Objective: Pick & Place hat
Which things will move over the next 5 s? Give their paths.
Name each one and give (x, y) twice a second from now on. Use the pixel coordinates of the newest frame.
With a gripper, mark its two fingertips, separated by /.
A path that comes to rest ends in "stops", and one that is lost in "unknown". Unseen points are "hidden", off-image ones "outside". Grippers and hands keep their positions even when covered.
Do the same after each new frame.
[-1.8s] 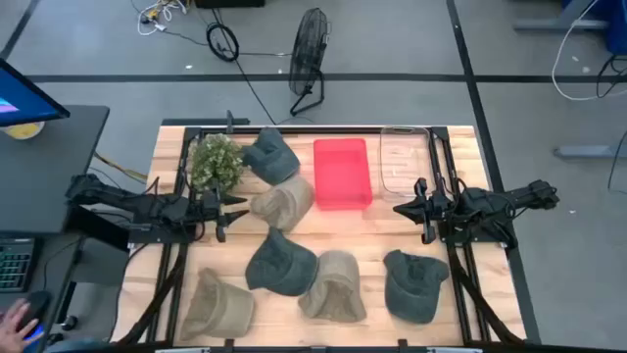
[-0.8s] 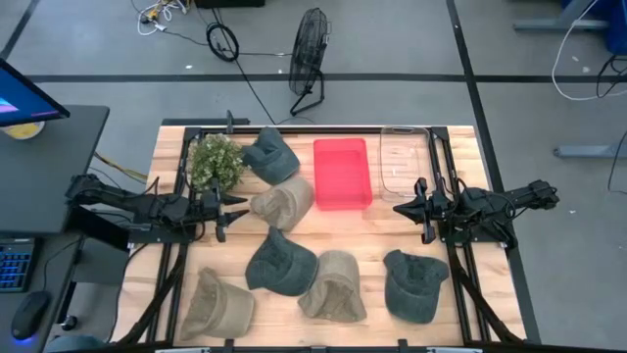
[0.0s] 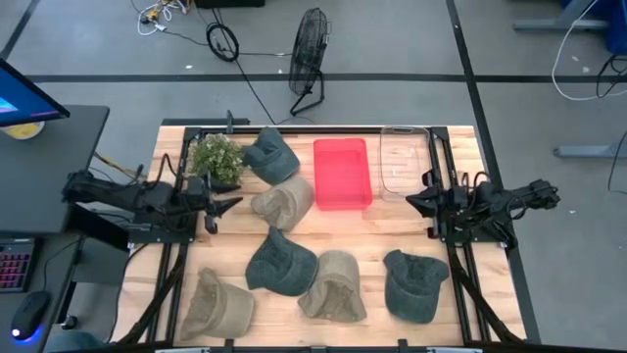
dark green cap: (281, 265) (281, 265) (281, 265) (281, 265) (281, 265) (281, 265) (281, 265) (283, 266) (286, 257) (290, 245) (294, 233)
robot's left gripper: (242, 187)/(243, 197) (255, 186)/(257, 197) (268, 203)/(269, 214) (269, 215)/(272, 225) (264, 223)/(267, 232) (271, 225)/(274, 234) (275, 254)/(279, 261) (280, 264)/(284, 271) (283, 271)/(283, 271) (288, 262)/(288, 262) (293, 235)/(293, 235)
robot's right gripper: (407, 199)/(407, 197) (401, 198)/(399, 185) (351, 222)/(350, 210) (344, 232)/(343, 221) stops

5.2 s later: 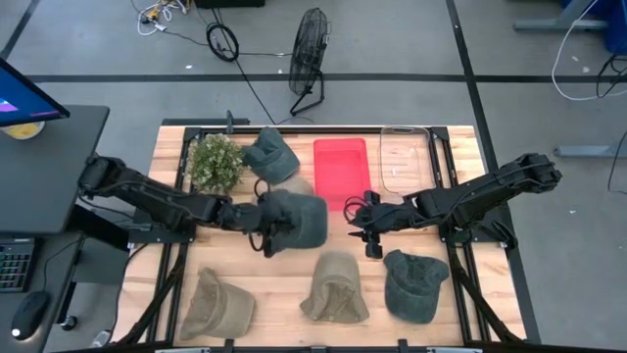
dark green cap: (295, 222) (302, 193) (310, 167) (329, 166) (344, 168) (342, 173) (340, 177) (340, 178) (339, 178) (336, 180) (332, 182)
robot's left gripper: (294, 225)/(294, 225) (303, 198)/(303, 198) (310, 174)/(310, 174) (336, 167)/(336, 167) (335, 172)/(335, 172) (328, 171)/(327, 173) (324, 166)/(323, 175) (289, 174)/(289, 180) (277, 167)/(277, 167) (273, 166)/(273, 166) (273, 163)/(273, 164)
robot's right gripper: (350, 234)/(350, 224) (360, 235)/(362, 226) (372, 245)/(373, 235) (387, 229)/(389, 220) (382, 230)/(384, 220) (379, 232)/(381, 222) (378, 233)/(379, 223) (359, 187)/(362, 182) (361, 162)/(361, 162) (348, 166)/(348, 166) (354, 167)/(354, 167)

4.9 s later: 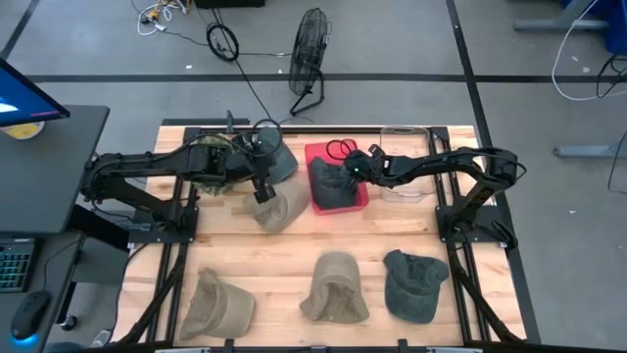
dark green cap: (270, 157) (270, 157) (270, 157) (269, 156) (267, 155) (297, 157) (336, 174) (331, 176) stops
robot's left gripper: (273, 164)/(273, 164) (278, 149)/(282, 155) (273, 150)/(279, 160) (269, 147)/(276, 156) (275, 156)/(275, 156) (296, 161)/(296, 162) (336, 181)/(336, 181) (330, 182)/(330, 182) (327, 179)/(329, 189) (312, 166)/(316, 177) (291, 193)/(294, 204)
robot's right gripper: (351, 167)/(351, 167) (352, 168)/(352, 168) (355, 187)/(358, 182) (353, 193)/(358, 185) (354, 193)/(358, 185) (354, 193)/(359, 186) (378, 210)/(382, 204) (385, 217)/(389, 212) (381, 218)/(384, 213) (393, 254)/(395, 248) (411, 283)/(413, 276)

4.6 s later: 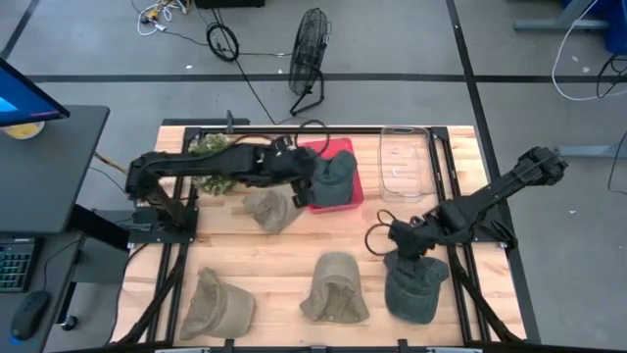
dark green cap: (414, 285) (412, 287) (410, 288) (385, 277) (349, 202) (335, 171) stops
robot's left gripper: (307, 164)/(312, 175) (290, 200)/(294, 211) (292, 212)/(296, 223) (289, 210)/(293, 220) (291, 208)/(294, 219) (298, 204)/(301, 215) (298, 198)/(302, 208) stops
robot's right gripper: (398, 262)/(400, 256) (411, 286)/(414, 278) (404, 289)/(408, 280) (388, 283)/(388, 283) (343, 199)/(343, 199) (338, 173)/(338, 173) (344, 183)/(345, 181) (341, 185)/(344, 174) (341, 233)/(341, 219) (343, 293)/(340, 280) (340, 285)/(339, 272)

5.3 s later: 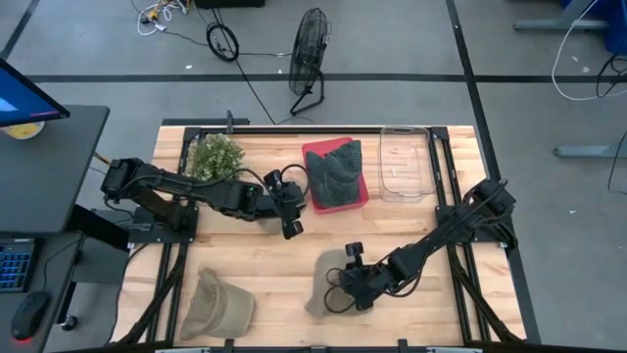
beige cap: (338, 284) (370, 223) (403, 167) (414, 158) (406, 167) (402, 172) stops
robot's left gripper: (301, 194)/(305, 205) (301, 194)/(305, 205) (302, 194)/(306, 204) (302, 191)/(306, 201) (301, 185)/(306, 195) (298, 187)/(302, 197) (261, 195)/(263, 206) (274, 189)/(273, 199) (271, 185)/(270, 195) (275, 184)/(273, 193) (274, 187)/(274, 188)
robot's right gripper: (341, 278)/(340, 276) (368, 230)/(368, 229) (410, 159)/(410, 158) (418, 155)/(418, 155) (397, 169)/(397, 168) (400, 172)/(401, 165) (373, 175)/(377, 164) (361, 211)/(363, 200) (357, 228)/(358, 217) (356, 230)/(356, 218) (348, 231)/(349, 219)

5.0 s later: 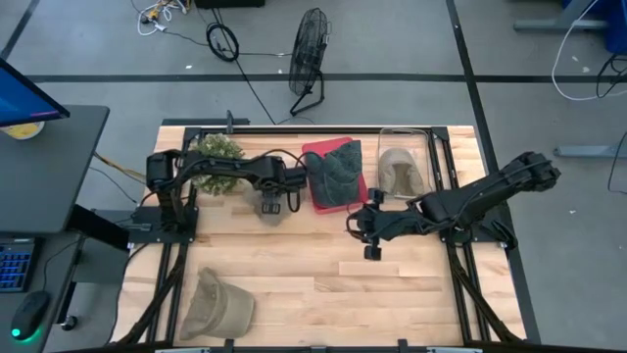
beige cap: (271, 197) (292, 210) (307, 226) (313, 231) (313, 232) (319, 236) (333, 234) (375, 209) (403, 183) (404, 168) (403, 169)
robot's left gripper: (274, 187)/(274, 188) (284, 205)/(284, 205) (291, 225)/(291, 225) (302, 225)/(303, 226) (306, 232)/(307, 232) (311, 226)/(312, 235) (311, 220)/(313, 232) (296, 199)/(299, 208) (293, 184)/(297, 192) stops
robot's right gripper: (348, 231)/(349, 219) (312, 230)/(315, 219) (299, 237)/(301, 226) (310, 230)/(313, 219) (314, 225)/(314, 221) (321, 233)/(321, 232) (336, 226)/(336, 225) (381, 196)/(381, 196) (406, 173)/(407, 173) (411, 158)/(412, 158) (410, 153)/(410, 153)

